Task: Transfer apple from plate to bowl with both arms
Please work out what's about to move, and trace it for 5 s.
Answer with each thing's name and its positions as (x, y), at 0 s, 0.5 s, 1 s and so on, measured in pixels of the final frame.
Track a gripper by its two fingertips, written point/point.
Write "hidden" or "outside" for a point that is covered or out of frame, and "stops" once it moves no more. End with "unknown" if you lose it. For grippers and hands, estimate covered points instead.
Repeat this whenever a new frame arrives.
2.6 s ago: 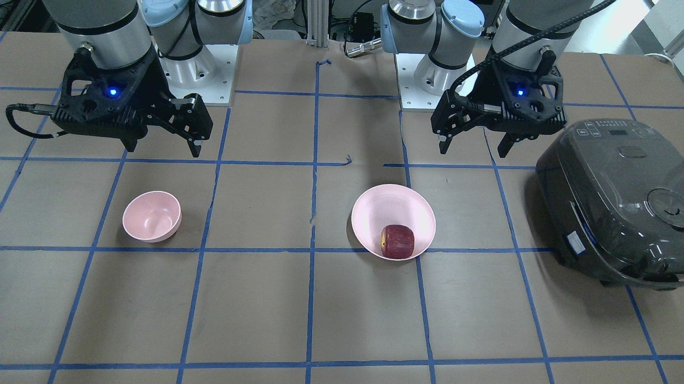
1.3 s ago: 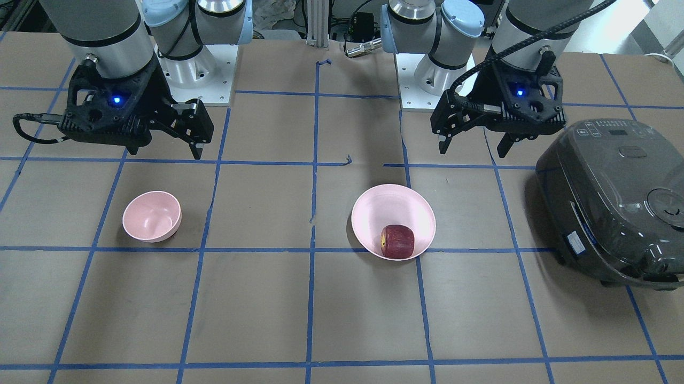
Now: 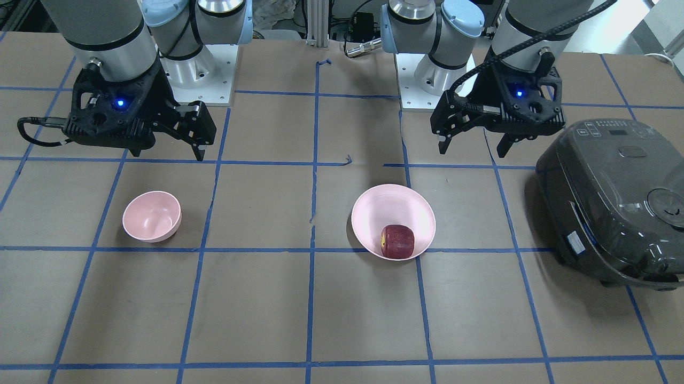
red apple: (398, 241) (398, 241) (398, 241) (398, 241) (398, 241) (398, 241) (398, 241) (398, 241) (394, 241) (386, 239) (350, 229)
small pink bowl: (152, 217) (152, 217) (152, 217) (152, 217) (152, 217) (152, 217) (156, 218) (163, 219) (213, 214) (260, 208) (258, 211)
robot's left gripper: (496, 156)/(444, 152) (495, 156)/(443, 153) (496, 155)/(444, 152) (495, 156)/(444, 153) (489, 166)/(439, 164) (447, 219)/(402, 216) (420, 239)/(380, 236) (414, 250)/(376, 247) (408, 255)/(376, 253) (396, 250)/(368, 247) (368, 242)/(339, 239)
robot's right gripper: (199, 153)/(141, 148) (199, 154)/(140, 148) (199, 153)/(141, 148) (199, 153)/(142, 148) (176, 180)/(121, 176) (138, 220)/(92, 217) (138, 223)/(114, 223) (132, 224)/(130, 224) (193, 224)/(191, 224) (235, 214)/(233, 214) (225, 207)/(198, 205)

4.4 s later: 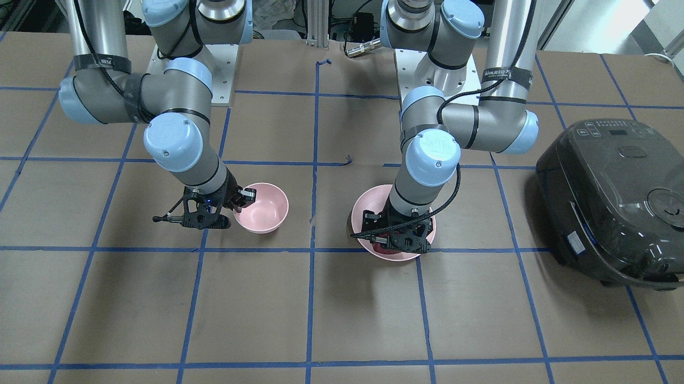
red apple: (391, 240) (355, 231) (322, 223) (296, 221) (269, 218) (255, 215) stops
robot's left gripper: (399, 252)/(371, 249) (373, 244)/(344, 240) (320, 231)/(290, 227) (272, 221)/(243, 217) (266, 222)/(238, 219) (273, 220)/(233, 215) (305, 228)/(265, 223) (398, 236)/(357, 231) (481, 181)/(431, 176) (489, 148)/(436, 142) (492, 147)/(439, 143)
robot's right gripper: (234, 214)/(232, 214) (226, 212)/(205, 210) (217, 156)/(162, 151) (215, 132)/(156, 128) (213, 137)/(155, 130) (212, 142)/(152, 134) (209, 148)/(147, 142) (202, 136)/(140, 131) (203, 134)/(141, 129) stops

